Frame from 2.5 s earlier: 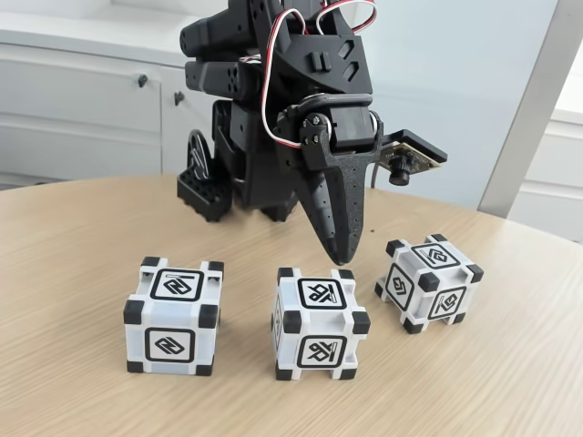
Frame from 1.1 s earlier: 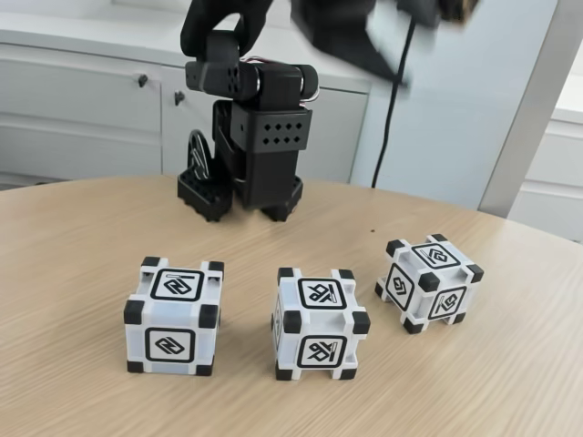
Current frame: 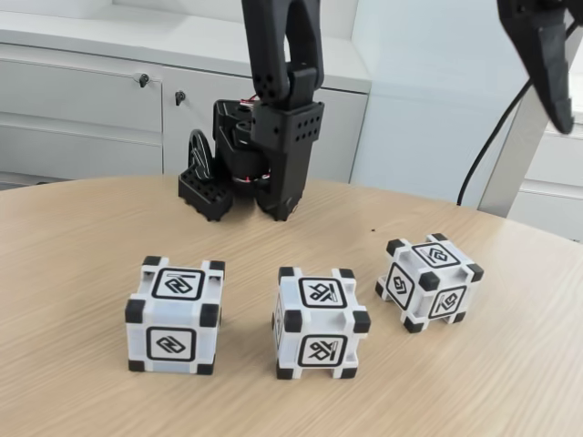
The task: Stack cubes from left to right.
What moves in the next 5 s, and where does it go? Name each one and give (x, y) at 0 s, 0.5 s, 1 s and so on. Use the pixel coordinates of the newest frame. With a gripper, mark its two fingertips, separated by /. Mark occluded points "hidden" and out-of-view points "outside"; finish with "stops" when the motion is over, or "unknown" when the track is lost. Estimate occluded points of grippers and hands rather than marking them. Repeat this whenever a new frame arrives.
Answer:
black robot gripper: (567, 133)/(563, 129) (545, 183)/(515, 161) (523, 234)/(467, 193) (509, 263)/(437, 212) (466, 274)/(407, 218) (456, 279)/(398, 221) (461, 294)/(397, 231) (507, 311)/(419, 248) (494, 313)/(412, 248) (481, 314)/(405, 249) (468, 319)/(400, 255)

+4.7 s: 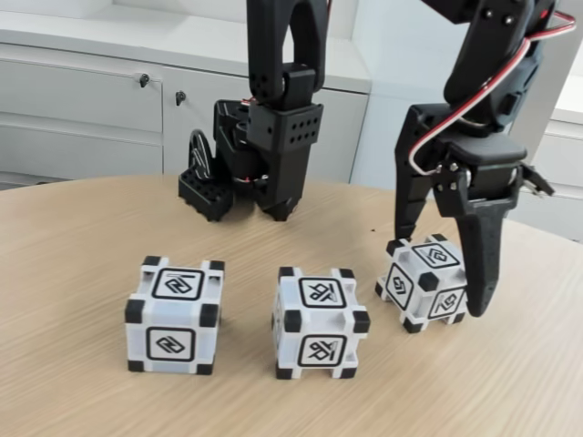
white cube with heart-like symbol: (429, 283) (428, 282) (426, 282) (430, 275) (450, 244) (450, 170) (342, 194) (204, 185) (190, 186) (188, 208) (167, 208)
black robot gripper: (476, 315)/(402, 249) (463, 322)/(398, 258) (449, 329)/(395, 267) (444, 324)/(396, 267) (475, 275)/(416, 232) (478, 191)/(415, 166) (346, 221)/(324, 191) (186, 212)/(201, 185) (172, 213)/(190, 186) (170, 236)/(189, 206) (145, 235)/(172, 205)

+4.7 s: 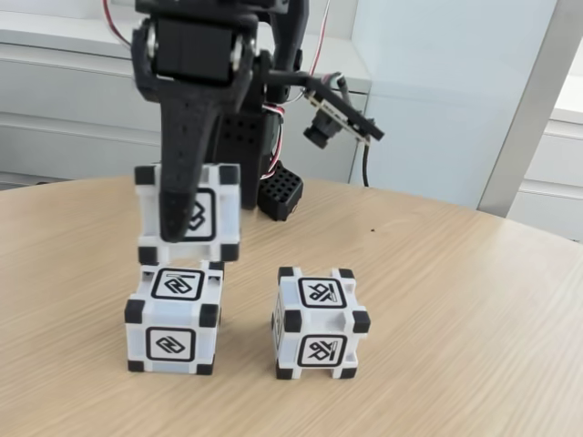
white cube with heart-like symbol: (189, 213) (160, 206) (162, 208) (167, 214) (164, 215) (157, 220) (163, 235) (160, 252) stops
black robot gripper: (171, 240)/(189, 209) (136, 233)/(167, 203) (140, 236)/(169, 205) (150, 242)/(172, 210) (147, 244)/(171, 211) (136, 250)/(166, 216) (143, 265)/(170, 228) (140, 274)/(169, 234) (135, 232)/(167, 215) (167, 110)/(190, 162) (339, 130)/(340, 142)

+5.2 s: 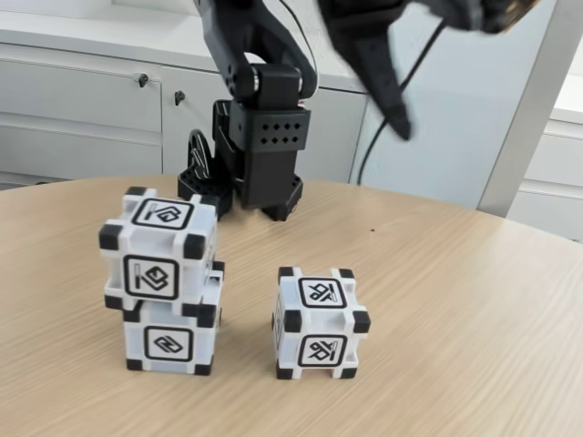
black robot gripper: (407, 138)/(401, 134) (394, 218)/(370, 227) (393, 232)/(361, 233) (382, 254)/(350, 224) (371, 275)/(339, 214) (360, 296)/(327, 221) (350, 316)/(316, 239) (336, 351)/(307, 262) (333, 362)/(304, 269) (333, 366)/(303, 272) (323, 380)/(299, 290)

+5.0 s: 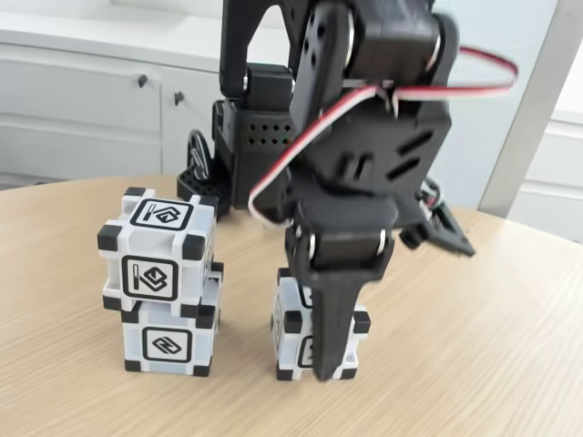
white cube with scissors-like symbol: (320, 322) (317, 317) (332, 323) (377, 261) (418, 76) (200, 62) (108, 85) (105, 121) (111, 133) (119, 135) (133, 141)
black robot gripper: (323, 380)/(299, 290) (319, 369)/(302, 297) (327, 378)/(315, 300) (379, 315)/(355, 244) (424, 101)/(391, 71) (165, 68)/(211, 60) (56, 98)/(142, 83) (54, 150)/(141, 118) (63, 166)/(146, 129) (73, 166)/(152, 131) (91, 168)/(163, 135)

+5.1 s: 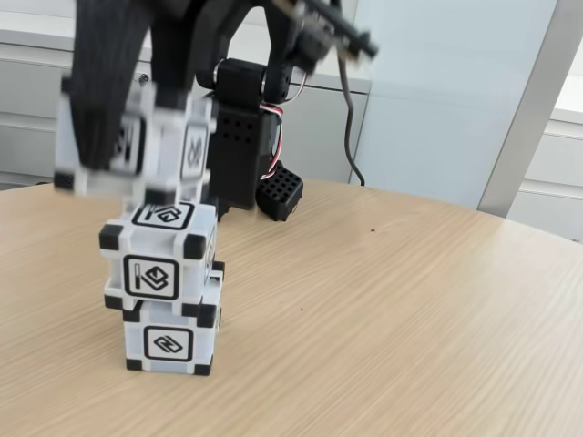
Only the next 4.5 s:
white cube with scissors-like symbol: (136, 142) (147, 128) (157, 147) (159, 153) (171, 177) (174, 183) stops
black robot gripper: (95, 168)/(165, 136) (109, 156)/(173, 124) (125, 175)/(179, 142) (128, 178)/(180, 144) (96, 165)/(179, 143) outside outside outside outside (220, 140)/(224, 148)

